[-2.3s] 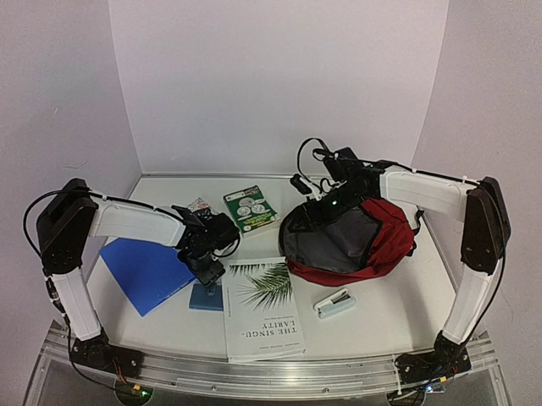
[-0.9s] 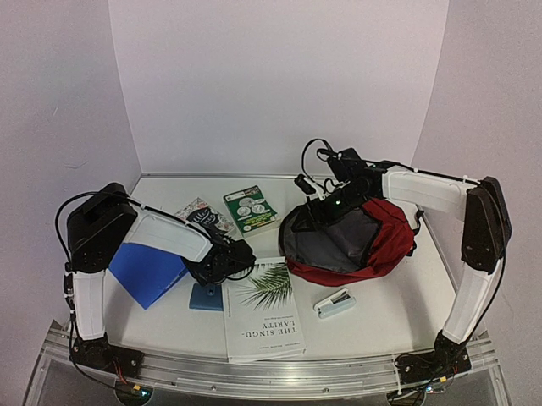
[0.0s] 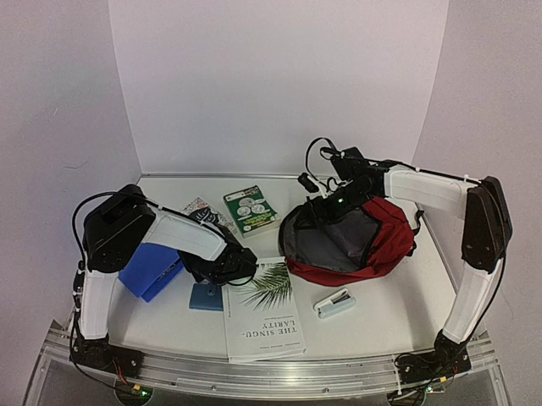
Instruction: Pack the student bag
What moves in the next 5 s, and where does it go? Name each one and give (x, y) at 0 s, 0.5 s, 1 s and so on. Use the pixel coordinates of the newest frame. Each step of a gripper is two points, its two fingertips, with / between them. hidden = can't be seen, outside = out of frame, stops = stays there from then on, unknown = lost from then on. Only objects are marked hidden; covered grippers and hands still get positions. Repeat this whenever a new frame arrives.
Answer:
blue clip file folder: (151, 260) (160, 243) (182, 213) (219, 198) (256, 202) (289, 212) (302, 223) (310, 199) (317, 172) (325, 146) (328, 139)
left gripper: (182, 259)/(190, 272) (189, 240)/(194, 247) (203, 205)/(207, 211) (221, 195)/(226, 200) (246, 198)/(248, 203) (277, 200)/(270, 207) (293, 200)/(284, 206) (279, 175)/(265, 185) (262, 149)/(244, 163) (246, 123)/(223, 141) (259, 128)/(242, 147)
right gripper: (294, 227)/(300, 227) (297, 221)/(303, 221) (305, 202)/(313, 204) (324, 184)/(331, 185) (335, 175)/(340, 187) (337, 173)/(337, 205) (339, 194)/(335, 213) (339, 180)/(336, 195) (338, 164)/(337, 175) (337, 148)/(338, 154) (347, 147)/(349, 153)

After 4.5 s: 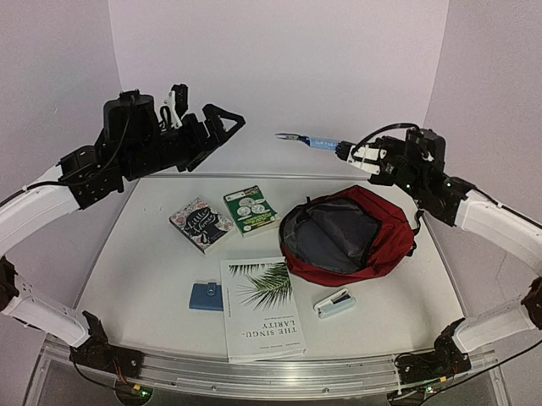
blue clip file folder: (325, 144) (329, 139) (332, 134) (320, 135) (294, 140) (268, 145) (237, 155) (205, 171) (197, 181) (210, 191) (243, 210)
left gripper: (245, 121)/(222, 140) (260, 128)/(244, 147) (275, 136)/(266, 155) (273, 143)/(267, 159) (256, 149)/(250, 162) (239, 156)/(233, 164) (216, 165)/(210, 171) (189, 180)/(183, 186) (180, 192)/(175, 198) (189, 201)/(183, 207) (213, 218)/(207, 223)
right gripper: (337, 147)/(338, 153) (347, 146)/(350, 153) (358, 146)/(361, 154) (361, 146)/(365, 158) (360, 147)/(361, 167) (358, 147)/(357, 175) (348, 167)/(349, 192) (329, 213)/(338, 222) (326, 227)/(333, 237) (330, 219)/(335, 226) (333, 193)/(338, 197)

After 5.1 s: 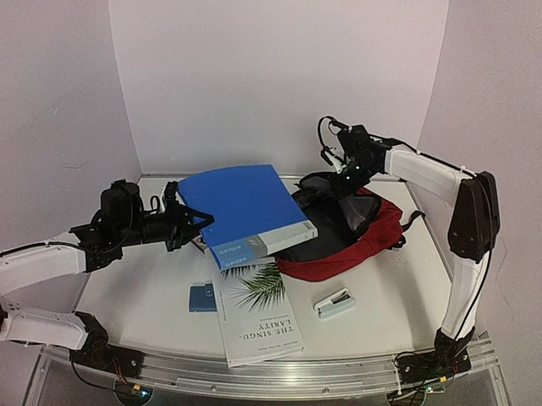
blue clip file folder: (245, 211) (272, 222) (291, 225) (305, 222) (317, 220) (322, 220) stops
red backpack: (340, 229) (340, 230) (338, 230) (335, 231) (331, 230) stops
left gripper: (214, 219)/(208, 224) (237, 225)/(231, 229) (255, 226)/(249, 230) (275, 223)/(269, 227) (293, 223)/(287, 226) (301, 225)/(296, 228) (295, 224)/(288, 228) (277, 217)/(270, 221) (267, 209)/(261, 213) (270, 206)/(265, 210) (273, 203)/(269, 206)

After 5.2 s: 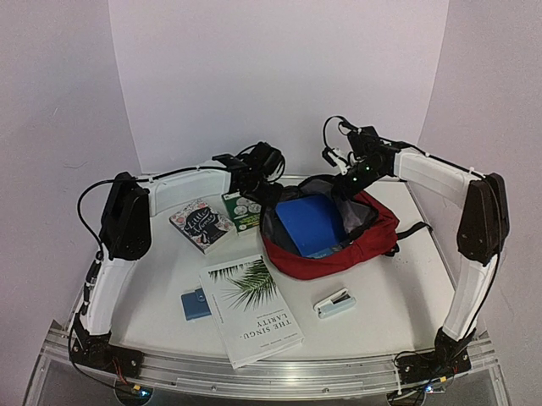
white book with palm leaf cover: (250, 310) (250, 310) (250, 310) (250, 310) (250, 309) (252, 308) (255, 308) (258, 307) (260, 300) (258, 285) (260, 259)
left gripper: (274, 201)/(271, 205) (260, 199)/(256, 209) (242, 225)/(235, 235) (231, 260)/(222, 269) (231, 283)/(222, 294) (230, 292)/(221, 304) (237, 300)/(228, 312) (241, 304)/(233, 318) (246, 297)/(237, 313) (252, 282)/(243, 296) (258, 258)/(249, 269)
right gripper: (333, 193)/(337, 196) (328, 201)/(334, 205) (310, 221)/(317, 222) (296, 252)/(303, 250) (291, 286)/(297, 283) (284, 307)/(290, 304) (281, 317)/(287, 314) (282, 320)/(287, 317) (283, 318)/(289, 315) (281, 305)/(287, 302) (303, 256)/(307, 247)

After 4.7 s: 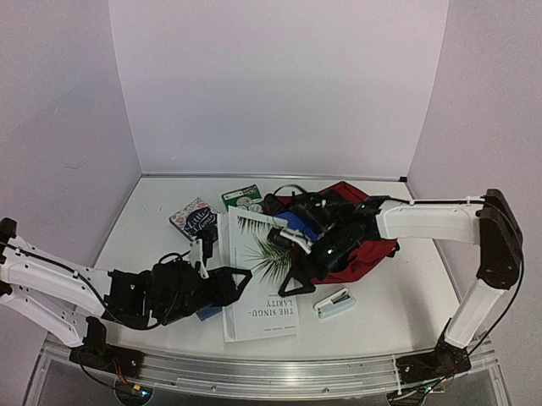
white book with palm leaf cover: (257, 277) (263, 247) (278, 270) (284, 278) (288, 269) (296, 239) (306, 184) (300, 178) (282, 185) (266, 192) (254, 218)
left gripper: (252, 274)/(242, 287) (264, 247)/(255, 257) (283, 273)/(274, 274) (284, 281)/(275, 279) (277, 267)/(265, 258) (248, 230)/(233, 217) (226, 185)/(217, 191) (249, 189)/(240, 193) (239, 193)/(231, 197) (230, 197)/(223, 202) (223, 221)/(217, 225)
right gripper: (279, 294)/(285, 291) (324, 224)/(325, 217) (347, 212)/(349, 247) (342, 241)/(345, 264) (342, 252)/(339, 262) (346, 228)/(341, 232) (350, 182)/(345, 184) (351, 174)/(346, 176) (350, 174)/(344, 176) (349, 174)/(343, 177) (325, 204)/(328, 209)

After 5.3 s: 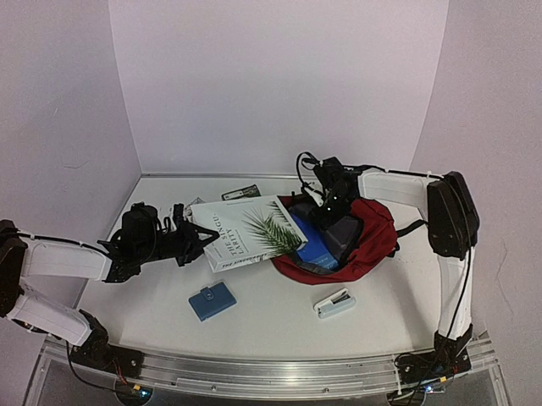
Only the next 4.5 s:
white book with palm leaf cover: (247, 232) (264, 228) (280, 224) (297, 220) (319, 218) (323, 220) (319, 223) (324, 223) (326, 222) (329, 222)
left gripper: (219, 234)/(213, 239) (239, 229)/(233, 233) (258, 224)/(253, 227) (277, 219)/(272, 222) (304, 218)/(298, 222) (311, 218)/(305, 222) (303, 221)/(297, 225) (310, 223)/(303, 227) (306, 215)/(301, 220) (310, 228)/(304, 232)
right gripper: (313, 220)/(319, 226) (313, 214)/(319, 219) (313, 207)/(319, 212) (313, 201)/(318, 205) (312, 198)/(317, 202) (312, 196)/(317, 201) (313, 196)/(318, 200) (313, 197)/(318, 201) (316, 195)/(321, 199) (318, 196)/(323, 200)

